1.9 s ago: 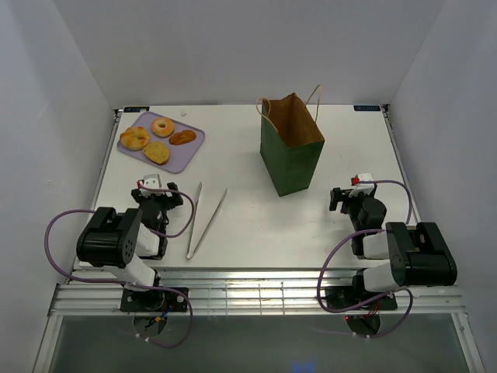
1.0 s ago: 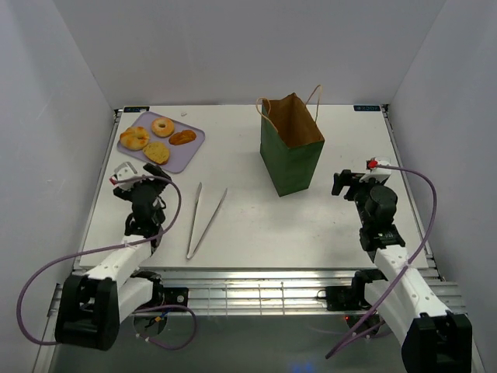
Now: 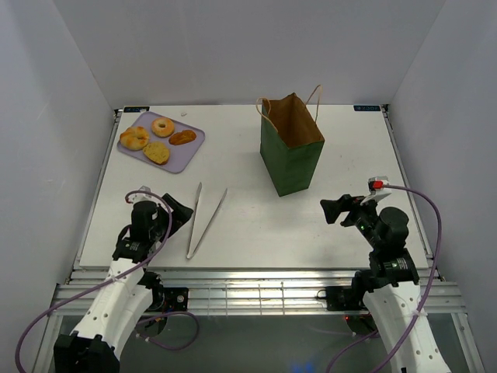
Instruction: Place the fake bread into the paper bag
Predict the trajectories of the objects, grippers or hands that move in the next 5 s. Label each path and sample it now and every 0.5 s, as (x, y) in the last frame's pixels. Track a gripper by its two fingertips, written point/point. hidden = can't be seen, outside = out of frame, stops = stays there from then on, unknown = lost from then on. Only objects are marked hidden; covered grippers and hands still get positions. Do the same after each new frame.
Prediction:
metal tongs: (203, 220) (203, 220) (215, 218) (218, 216) (217, 218) (218, 220) (216, 221) (217, 222) (225, 231) (228, 215) (232, 208)
robot's left gripper: (174, 224)/(191, 210) (192, 230)/(208, 219) (206, 225)/(227, 218) (208, 215)/(230, 209) (208, 216)/(227, 209) (209, 220)/(229, 213) (207, 223)/(226, 218) (207, 223)/(221, 220) (221, 231)/(232, 230) (225, 220)/(235, 220) (230, 208)/(237, 208)
robot's right gripper: (323, 200)/(344, 197) (323, 199)/(344, 196) (323, 199)/(344, 196) (323, 201)/(344, 198) (323, 202)/(344, 198) (323, 202)/(344, 199) (322, 202)/(343, 199) (322, 203)/(343, 199) (324, 200)/(345, 196) (321, 201)/(342, 196) (311, 198)/(329, 194)

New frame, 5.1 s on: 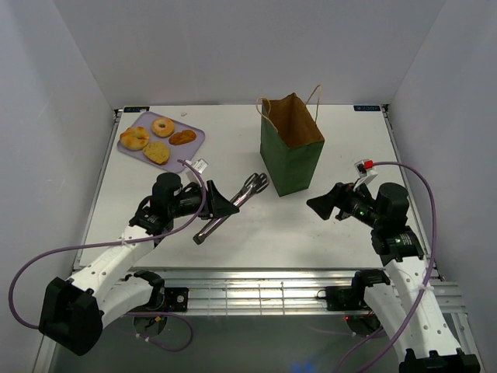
metal tongs: (232, 207) (229, 207) (216, 202) (216, 201) (221, 202) (222, 201) (223, 202) (223, 203) (222, 205) (224, 211) (223, 190)
robot's left gripper: (232, 209)/(239, 209) (228, 208)/(234, 208) (214, 204)/(223, 202) (211, 204)/(226, 203) (210, 203)/(230, 201) (213, 204)/(234, 203) (214, 204)/(233, 201) (216, 210)/(236, 207) (219, 210)/(227, 208) (225, 211)/(235, 211) (222, 198)/(232, 198)
robot's right gripper: (308, 200)/(324, 196) (290, 209)/(302, 204) (291, 209)/(304, 207) (295, 207)/(311, 206) (301, 205)/(320, 205) (299, 207)/(317, 207) (299, 206)/(317, 206) (300, 207)/(317, 205) (300, 207)/(317, 205) (301, 202)/(318, 201) (301, 200)/(319, 199)

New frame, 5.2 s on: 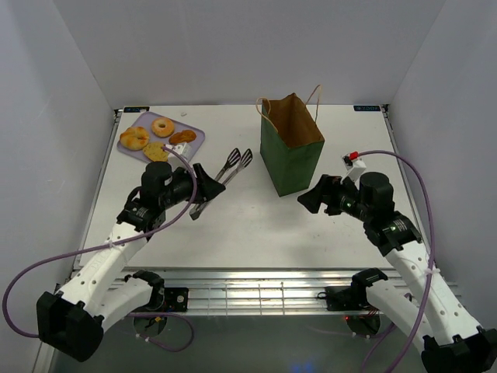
metal tongs: (222, 183) (211, 159) (198, 165) (186, 169) (174, 168) (160, 163) (151, 154) (148, 140) (148, 133) stops
robot's left gripper: (216, 187)/(225, 187) (207, 165)/(215, 160) (195, 173)/(202, 165) (184, 178)/(189, 169) (172, 176)/(175, 165) (162, 174)/(164, 162) (147, 163)/(152, 151) (146, 143)/(151, 131) (146, 143)/(150, 131) (150, 145)/(154, 134) (151, 142)/(154, 130)
robot's right gripper: (299, 197)/(317, 197) (297, 165)/(318, 166) (312, 160)/(338, 162) (305, 131)/(328, 132) (301, 127)/(310, 127) (295, 127)/(304, 128) (289, 131)/(306, 135) (292, 137)/(309, 140) stops

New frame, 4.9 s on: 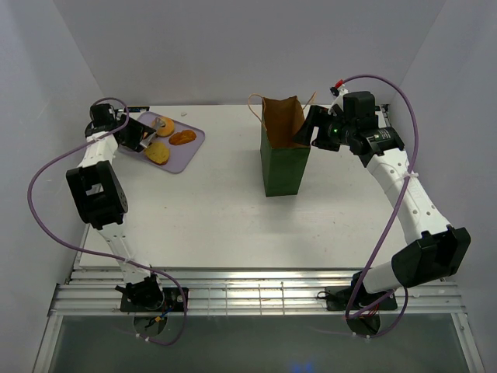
metal tongs: (151, 133) (150, 134) (149, 135) (149, 135) (148, 133) (146, 121) (147, 105) (193, 110) (223, 122) (240, 129) (243, 130)
smooth orange bagel: (162, 127) (163, 126) (163, 126) (163, 126) (161, 124) (161, 106) (168, 79) (233, 78) (266, 93) (281, 105) (282, 109)
robot's left gripper: (150, 142)/(154, 131) (152, 143)/(156, 133) (153, 140)/(155, 133) (154, 140)/(156, 134) (151, 140)/(153, 135) (145, 131)/(147, 125) (148, 111)/(149, 105) (194, 117)/(195, 111) (223, 128)/(224, 122) (240, 134)/(242, 128) (243, 138)/(245, 133)

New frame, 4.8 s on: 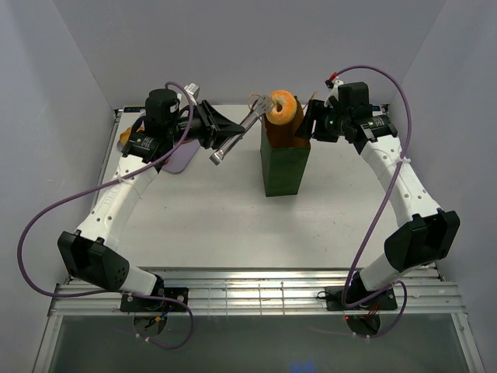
metal tongs: (242, 129) (243, 131) (245, 131) (245, 103) (172, 77) (143, 118) (130, 137) (121, 149) (122, 153) (124, 155) (126, 155)
robot's left gripper: (242, 135)/(244, 130) (243, 139)/(246, 132) (243, 140)/(248, 131) (242, 110)/(246, 103) (170, 86)/(173, 77) (138, 132)/(142, 122) (132, 146)/(134, 135) (121, 154)/(121, 143) (126, 159)/(125, 147) stops
robot's right gripper: (297, 133)/(312, 135) (296, 133)/(312, 135) (295, 133)/(311, 135) (295, 133)/(311, 135) (294, 134)/(310, 136) (292, 135)/(308, 137) (289, 141)/(304, 143) stops

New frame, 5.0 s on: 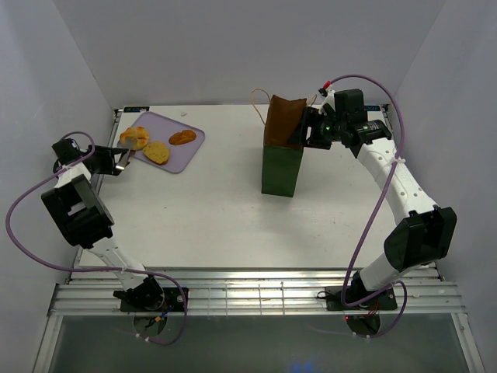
metal tongs: (127, 155) (128, 154) (127, 154) (124, 150) (121, 135) (165, 112) (207, 110) (233, 120) (241, 132) (243, 131) (245, 126)
twisted golden bread ring: (134, 138) (134, 137) (134, 138) (132, 132) (128, 113) (187, 81) (247, 74) (278, 85) (282, 103) (285, 113) hidden
robot's left gripper: (128, 162)/(126, 150) (129, 161)/(128, 151) (130, 161)/(129, 154) (126, 159)/(126, 152) (121, 143)/(120, 136) (177, 112)/(178, 105) (211, 107)/(212, 101) (237, 131)/(239, 126) (240, 139)/(243, 133) (240, 142)/(245, 133) (241, 133)/(247, 124)

